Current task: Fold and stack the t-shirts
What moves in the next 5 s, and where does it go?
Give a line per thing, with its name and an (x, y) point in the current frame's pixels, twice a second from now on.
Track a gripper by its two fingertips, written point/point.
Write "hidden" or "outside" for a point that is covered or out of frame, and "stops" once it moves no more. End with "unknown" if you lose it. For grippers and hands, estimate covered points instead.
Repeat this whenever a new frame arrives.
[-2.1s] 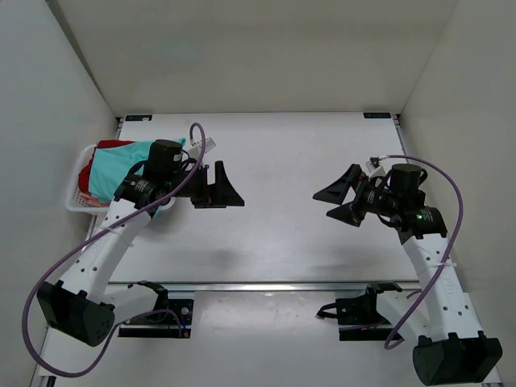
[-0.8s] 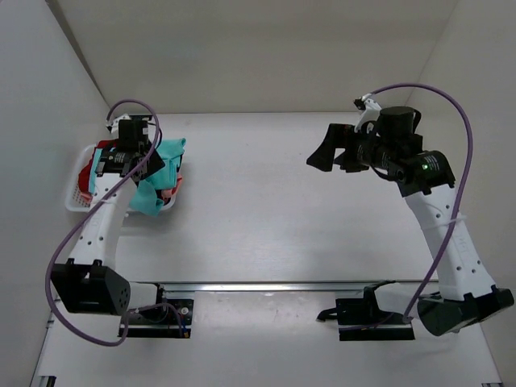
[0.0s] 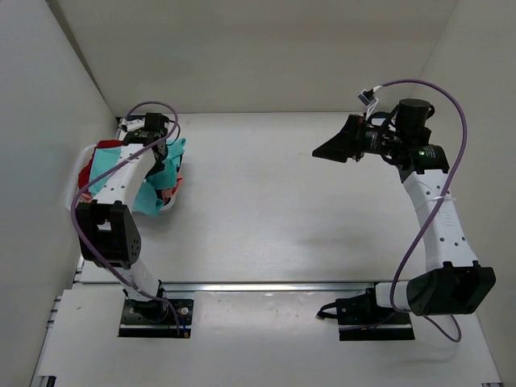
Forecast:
teal t-shirt: (135, 173) (142, 169) (216, 153) (289, 165) (281, 210) (278, 211) (279, 211) (284, 211) (280, 203) (264, 207) (257, 198)
robot's left gripper: (138, 178)/(147, 174) (143, 181)/(143, 181) (227, 51)/(227, 51) (277, 91)/(277, 91) (216, 159)/(226, 150) (240, 249)/(255, 246) (274, 249)/(290, 247) (263, 233)/(263, 233) (240, 183)/(240, 183) (209, 183)/(209, 183) (200, 184)/(200, 184)
robot's right gripper: (312, 152)/(322, 150) (327, 157)/(328, 157) (380, 141)/(382, 141) (395, 158)/(397, 159) (339, 181)/(356, 183) (326, 224)/(341, 226) (335, 227)/(352, 231) (335, 210)/(350, 215) (324, 221)/(336, 224) (306, 225)/(318, 231) (299, 226)/(300, 227)

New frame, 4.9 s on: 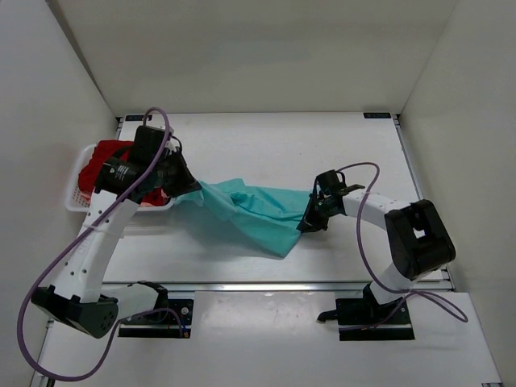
teal t-shirt: (254, 211) (270, 150) (297, 171) (272, 216) (264, 228) (264, 228) (264, 226) (260, 177) (245, 186) (265, 185) (271, 171)
robot's left gripper: (201, 185)/(201, 185) (201, 92)/(201, 92) (212, 134)/(212, 134) (203, 200)/(203, 200) (202, 211)/(202, 211) (201, 214)/(201, 214) (197, 213)/(197, 213) (176, 124)/(176, 124) (157, 111)/(157, 111) (196, 88)/(196, 88) (189, 76)/(189, 76)
robot's right gripper: (297, 230)/(298, 230) (347, 131)/(349, 131) (356, 171)/(359, 172) (336, 210)/(343, 213) (313, 261)/(324, 262) (315, 254)/(326, 256) (317, 255)/(319, 255) (350, 155)/(352, 155) (392, 141)/(394, 141) (371, 123)/(373, 123) (403, 89)/(405, 90)

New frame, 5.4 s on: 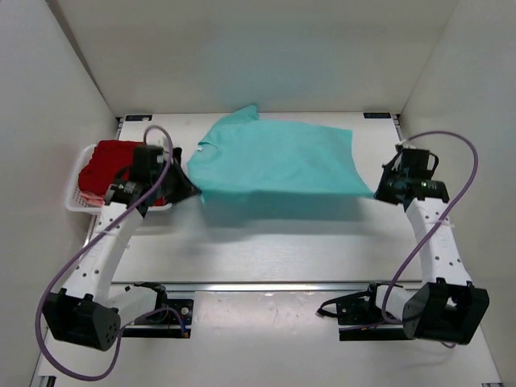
teal t-shirt: (276, 160) (281, 211) (282, 217) (283, 216) (284, 216) (284, 209) (285, 202) stops
robot's left gripper: (200, 190)/(200, 190) (201, 242)/(201, 242) (208, 212)/(208, 212) (215, 202)/(216, 201) (223, 179)/(226, 177) (235, 189)/(235, 189) (233, 150)/(237, 148) (219, 151)/(226, 147) (228, 157)/(228, 157) (226, 157)/(226, 157) (222, 150)/(222, 150)
robot's right gripper: (377, 194)/(378, 195) (369, 237)/(371, 238) (369, 249)/(371, 249) (366, 257)/(372, 261) (361, 218)/(368, 221) (354, 206)/(362, 210) (357, 178)/(365, 182) (363, 153)/(373, 158) (361, 158)/(374, 164) (356, 163)/(357, 164) (364, 167)/(365, 168)

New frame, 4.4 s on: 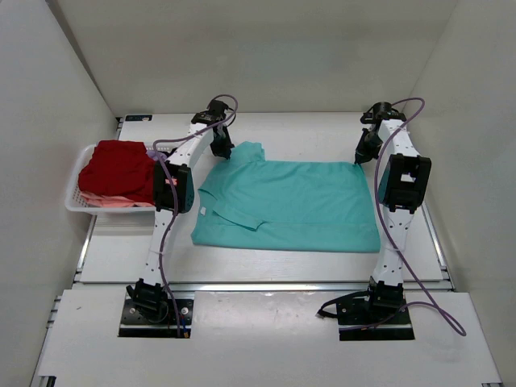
teal t-shirt: (285, 202) (285, 202) (284, 212) (283, 219) (279, 223) (277, 223) (277, 216) (272, 211) (267, 206) stops
robot's left gripper: (228, 157)/(228, 157) (221, 152)/(221, 152) (214, 174)/(214, 174) (205, 201)/(205, 201) (198, 210)/(200, 209) (213, 225)/(214, 225) (230, 195)/(230, 195) (251, 158)/(251, 158) (235, 139)/(235, 139) (253, 147)/(257, 146) (229, 258)/(238, 256)
robot's right gripper: (356, 163)/(358, 164) (363, 165)/(365, 166) (367, 187)/(369, 188) (366, 209)/(368, 209) (366, 208)/(379, 212) (343, 202)/(345, 202) (341, 223)/(343, 223) (283, 263)/(284, 263) (274, 254)/(277, 255) (291, 227)/(297, 228) (305, 253)/(321, 253)

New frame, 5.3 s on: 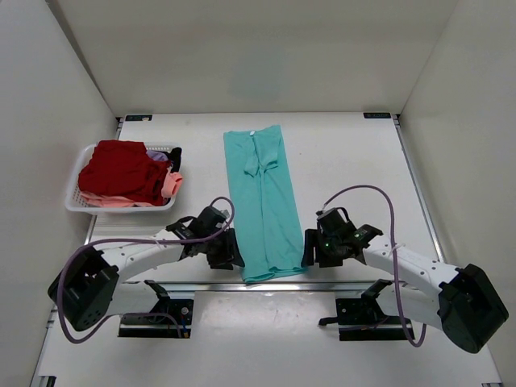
teal t-shirt: (264, 204) (264, 205) (264, 210) (263, 199) (262, 186) (262, 183) (262, 183) (260, 193) (254, 217) (259, 199) (261, 170)
robot's left gripper: (233, 268)/(244, 265) (249, 275)/(249, 275) (234, 275)/(234, 275) (238, 229)/(238, 229) (232, 189)/(235, 187) (224, 218)/(230, 214) (225, 232)/(233, 227) (235, 222)/(235, 222) (223, 267)/(223, 267) (230, 215)/(230, 215) (228, 147)/(234, 138)
robot's right gripper: (303, 264)/(319, 265) (302, 267)/(304, 267) (301, 276)/(302, 276) (298, 234)/(300, 234) (291, 185)/(297, 186) (300, 210)/(310, 212) (288, 225)/(301, 228) (292, 228)/(294, 228) (290, 271)/(291, 271) (288, 214)/(290, 215) (293, 146)/(300, 150)

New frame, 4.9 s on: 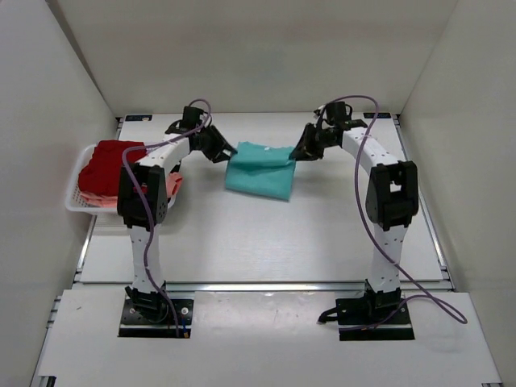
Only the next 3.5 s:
teal t-shirt: (260, 170) (263, 169) (268, 167) (291, 164) (330, 154) (365, 139) (382, 134) (385, 134)
robot's left gripper: (230, 158)/(235, 152) (233, 153)/(240, 141) (235, 174)/(242, 162) (227, 147)/(233, 134) (228, 169)/(235, 156) (239, 182)/(247, 170) (246, 188)/(255, 176) (240, 183)/(252, 165)
robot's right gripper: (290, 157)/(294, 159) (301, 147)/(311, 154) (282, 157)/(297, 163) (301, 160)/(303, 160) (363, 145)/(365, 145) (380, 127)/(382, 127) (398, 115)/(413, 113) (389, 79)/(420, 74)

